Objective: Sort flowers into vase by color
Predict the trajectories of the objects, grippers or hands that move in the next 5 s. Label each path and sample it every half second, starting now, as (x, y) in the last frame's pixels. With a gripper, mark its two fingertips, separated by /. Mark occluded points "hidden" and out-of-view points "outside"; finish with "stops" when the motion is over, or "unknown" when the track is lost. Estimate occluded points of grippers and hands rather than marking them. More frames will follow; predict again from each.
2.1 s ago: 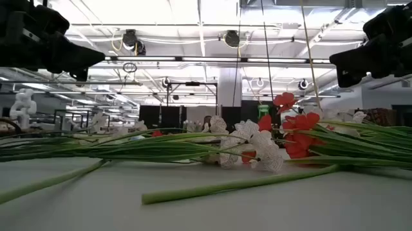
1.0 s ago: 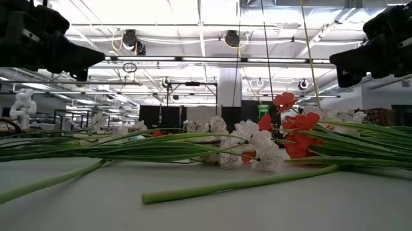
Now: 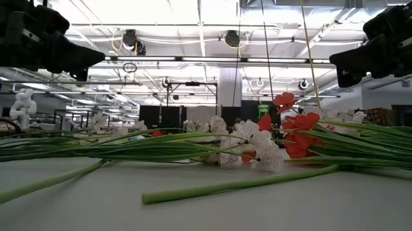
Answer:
red flower bunch: (353, 133) (353, 133) (353, 133) (353, 133) (353, 133) (353, 133) (353, 133) (353, 133) (352, 132) (348, 125) (297, 50)
robot's left gripper: (104, 59)/(103, 58) (104, 59)/(103, 58) (104, 59)/(103, 58) (104, 59)/(103, 58) (105, 48)/(104, 47) (104, 47)/(103, 46) (104, 54)/(103, 52) (103, 58)/(102, 57) (103, 58)/(102, 57) (105, 48)/(104, 46) (115, 22)/(114, 21)
robot's right gripper: (329, 60)/(329, 60) (329, 57)/(329, 57) (333, 7)/(333, 7) outside outside (325, 48)/(326, 49) (360, 99)/(367, 102) (361, 137)/(367, 133) (361, 162)/(365, 157) (359, 139)/(360, 138) (289, 47)/(289, 48)

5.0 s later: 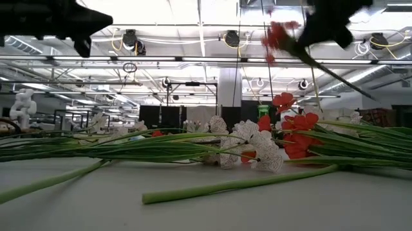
red flower bunch: (297, 50) (274, 3) (242, 5) (237, 3) (237, 3) (236, 3) (236, 5) (239, 22) (243, 42) (248, 51) (256, 75)
robot's left gripper: (115, 22)/(114, 21) (151, 7)/(150, 2) outside (219, 12)/outside (244, 4)/outside outside outside (249, 35)/(249, 34) (250, 58)/(251, 58) (255, 66)/(257, 64) (245, 90)/(252, 82)
robot's right gripper: (289, 47)/(289, 48) outside outside outside outside outside (261, 3)/(266, 16) (286, 36)/(291, 45) (298, 21)/(301, 31) stops

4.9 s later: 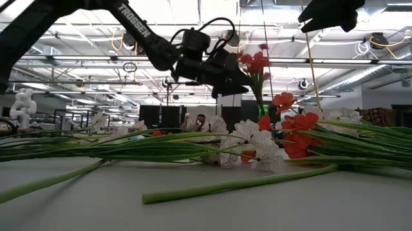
red flower bunch: (148, 138) (148, 138) (148, 138) (148, 138) (148, 137) (155, 112) (162, 52) (177, 9) (200, 7) (230, 8) (263, 10)
robot's left gripper: (248, 90)/(255, 83) (199, 88)/(201, 79) (148, 124)/(140, 122) (145, 135)/(139, 136) (143, 148)/(137, 151) (145, 125)/(145, 125) (157, 54)/(156, 52) outside outside outside outside
robot's right gripper: (297, 22)/(301, 31) (297, 26)/(300, 36) (292, 23)/(295, 35) (292, 24)/(295, 34) (292, 23)/(295, 34) (286, 18)/(289, 30) (256, 2)/(260, 15) outside/(221, 0) outside outside outside

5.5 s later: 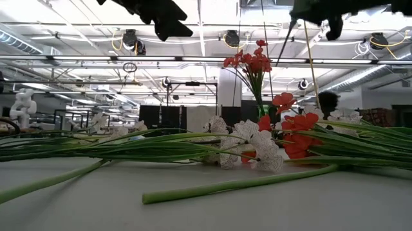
red flower bunch: (297, 13) (299, 28) (290, 44) (282, 56) (276, 69) (276, 73) stops
red flower bunch: (335, 138) (335, 138) (335, 138) (335, 138) (335, 138) (335, 138) (335, 138) (335, 138) (335, 138) (335, 140) (319, 122)
white flower bunch with thick green stem: (328, 166) (328, 166) (328, 166) (328, 166) (328, 166) (328, 166) (328, 166) (328, 166) (328, 166) (326, 167) (314, 164)
robot's left gripper: (191, 35)/(184, 19) (193, 32)/(186, 17) (197, 35)/(190, 21) (198, 36)/(191, 22) (198, 35)/(192, 21) (195, 43)/(188, 29) (195, 43)/(188, 27) (194, 36)/(185, 18) (194, 33)/(184, 15) (194, 31)/(182, 12) (193, 30)/(181, 12)
robot's right gripper: (289, 16)/(289, 17) (286, 43)/(286, 43) (278, 57)/(278, 57) (270, 69)/(271, 70) (263, 78)/(269, 82) (275, 64)/(286, 80) (296, 26)/(301, 49) (311, 21)/(318, 53) (335, 56)/(349, 84) (348, 143)/(363, 145) (346, 143)/(346, 143)

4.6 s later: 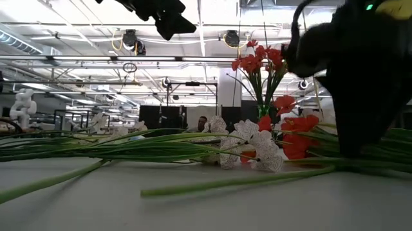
red flower bunch: (335, 141) (315, 117) (296, 22) hidden (222, 5) (218, 9) (215, 13) (237, 9) (263, 11) (270, 24) (268, 36)
white flower bunch with thick green stem: (326, 167) (311, 163) stops
robot's left gripper: (193, 30)/(181, 11) (193, 31)/(181, 12) (201, 19)/outside outside outside (224, 1)/outside (222, 10)/(222, 9) (217, 29)/(216, 23) (200, 55)/(201, 49) stops
robot's right gripper: (349, 155)/(361, 154) (337, 120)/(338, 120) outside outside outside outside outside outside (266, 11)/(266, 11) (270, 31)/(270, 31) (264, 45)/(264, 45)

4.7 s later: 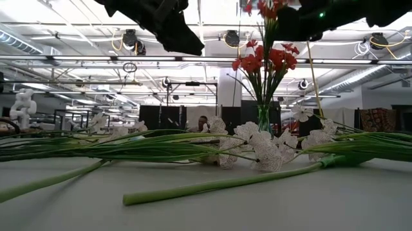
red flower bunch: (276, 74) (276, 77) (276, 80) (280, 81) stops
red flower bunch: (269, 31) (267, 39) (266, 47) (269, 45) (274, 48) (276, 59) (274, 70) (276, 74) stops
green glass vase: (263, 126) (266, 126) (268, 126) (271, 127) stops
robot's left gripper: (201, 54)/(202, 48) (201, 54)/(202, 48) (200, 55)/(201, 49) (200, 55)/(201, 49) (200, 55)/(201, 49) (200, 55)/(201, 49) (199, 58)/(199, 52) (197, 59)/(198, 53) (194, 75)/(197, 72) (188, 114)/(189, 114) (128, 117)/(131, 116)
robot's right gripper: (267, 39)/(267, 39) (262, 52)/(262, 52) (263, 58)/(264, 58) (267, 58)/(267, 58) (276, 57)/(276, 57) (276, 68)/(276, 68) (274, 78)/(279, 80) (288, 71)/(299, 78) (301, 65)/(308, 77) (307, 59)/(310, 73) (293, 63)/(296, 77)

